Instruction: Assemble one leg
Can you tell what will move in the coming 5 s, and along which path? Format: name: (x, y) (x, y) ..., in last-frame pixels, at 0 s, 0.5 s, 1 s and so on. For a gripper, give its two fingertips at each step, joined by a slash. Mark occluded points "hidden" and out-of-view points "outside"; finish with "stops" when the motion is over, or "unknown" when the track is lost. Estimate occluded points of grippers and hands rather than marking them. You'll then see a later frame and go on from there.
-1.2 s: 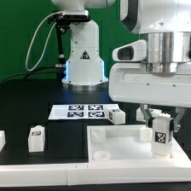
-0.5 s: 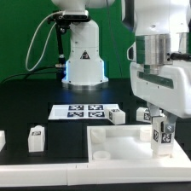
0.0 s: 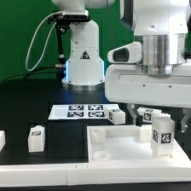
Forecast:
gripper: (142, 126)/(177, 130) (149, 129)/(185, 128) (156, 129)/(173, 130) (156, 127)/(166, 131) (157, 126)/(167, 132) (147, 127)/(181, 132) (143, 129)/(179, 130) (153, 129)/(169, 131) (159, 128)/(168, 133) (163, 128)/(165, 133) (154, 127)/(179, 136)

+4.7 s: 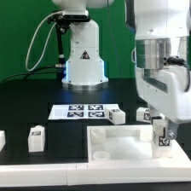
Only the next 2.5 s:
gripper: (158, 126)/(168, 136) (151, 128)/(180, 136) (144, 132)/(181, 133) (154, 132)/(170, 133) (155, 130)/(167, 135) (159, 130)/(163, 136)

